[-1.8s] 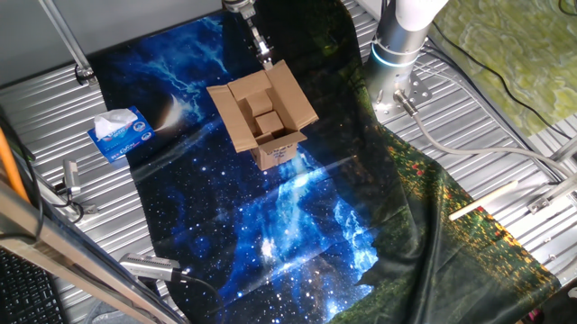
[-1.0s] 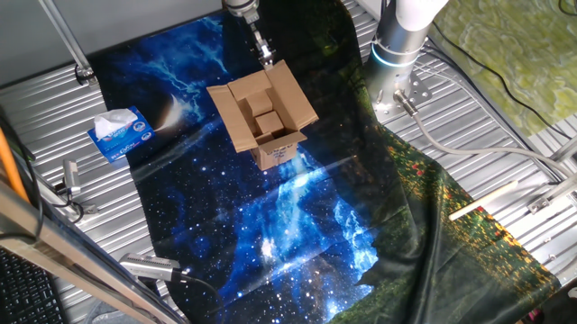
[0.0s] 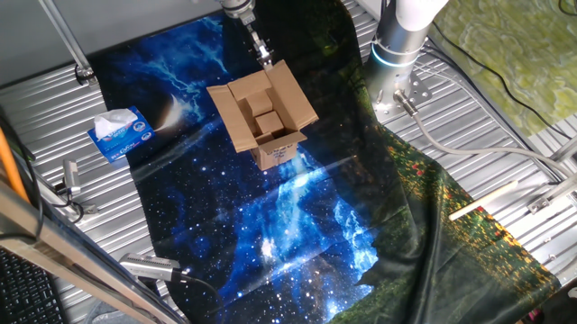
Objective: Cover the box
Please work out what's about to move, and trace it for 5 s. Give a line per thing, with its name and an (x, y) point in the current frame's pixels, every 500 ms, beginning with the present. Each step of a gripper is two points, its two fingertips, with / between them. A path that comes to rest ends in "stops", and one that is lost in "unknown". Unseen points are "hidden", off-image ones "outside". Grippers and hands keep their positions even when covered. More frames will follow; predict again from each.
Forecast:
gripper: (268, 69)/(268, 69) (268, 67)/(268, 67) (268, 71)/(268, 71) (270, 73)/(270, 73) (272, 78)/(272, 78) (273, 83)/(273, 83) (274, 83)/(274, 83) (275, 84)/(275, 84) (274, 83)/(274, 83) (276, 85)/(276, 85) (278, 88)/(278, 88)

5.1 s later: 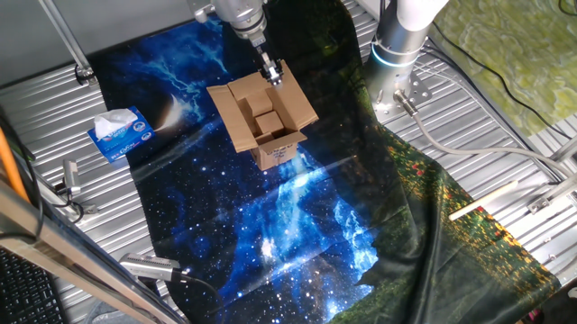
gripper: (278, 87)/(278, 87) (277, 85)/(277, 85) (277, 85)/(277, 85) (277, 85)/(277, 85) (278, 84)/(278, 84) (275, 80)/(275, 80) (272, 75)/(272, 75) (272, 76)/(272, 76) (274, 81)/(274, 81) stops

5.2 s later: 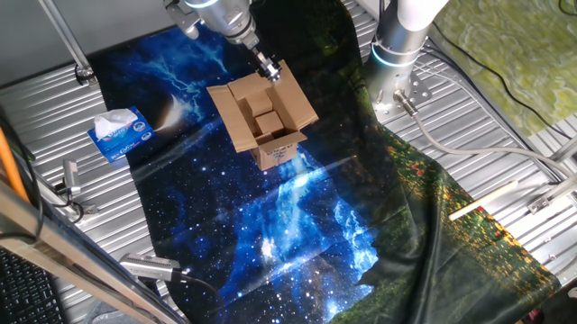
gripper: (276, 82)/(276, 82) (276, 82)/(276, 82) (276, 81)/(276, 81) (272, 78)/(272, 78) (273, 77)/(273, 77) (272, 76)/(272, 76) (270, 73)/(270, 73) (271, 71)/(271, 71) (272, 72)/(272, 72) (273, 79)/(273, 79) (273, 81)/(273, 81)

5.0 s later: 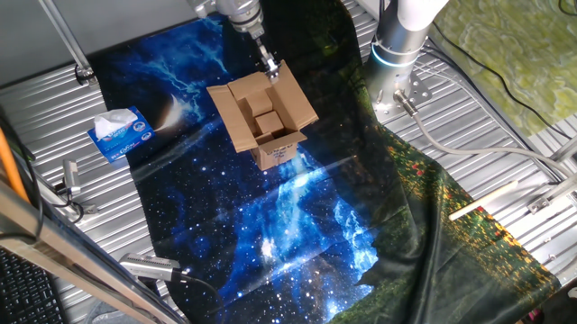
gripper: (273, 81)/(273, 81) (273, 80)/(273, 80) (272, 80)/(272, 80) (272, 81)/(272, 81) (273, 80)/(273, 80) (273, 80)/(273, 80) (272, 80)/(272, 80) (272, 81)/(272, 81) (272, 80)/(272, 80) (272, 78)/(272, 78) (261, 87)/(261, 87)

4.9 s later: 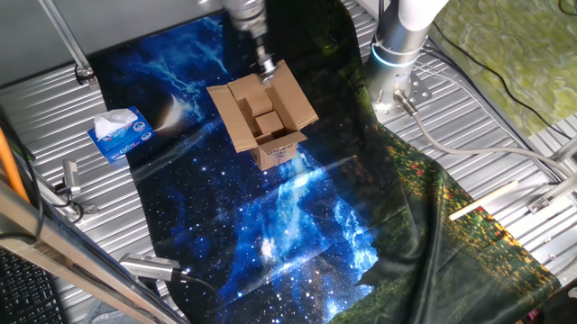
gripper: (265, 84)/(265, 84) (253, 94)/(253, 94) (245, 102)/(245, 102) (243, 107)/(243, 107) (243, 106)/(243, 106) (243, 106)/(243, 106) (244, 105)/(244, 105) (244, 105)/(244, 105) (237, 110)/(237, 110) (221, 125)/(221, 125) (219, 131)/(219, 131)

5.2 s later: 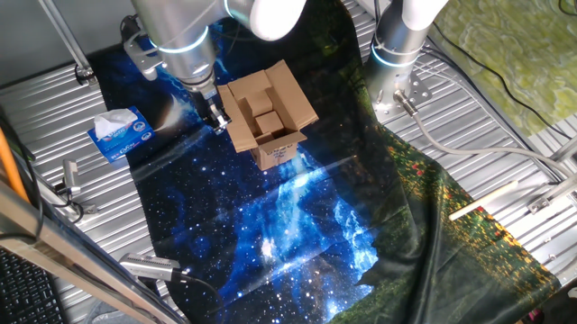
gripper: (219, 132)/(219, 132) (221, 131)/(221, 131) (223, 128)/(223, 128) (227, 122)/(227, 122) (235, 114)/(235, 114) (240, 110)/(240, 110) (242, 109)/(242, 109) (247, 107)/(247, 107) stops

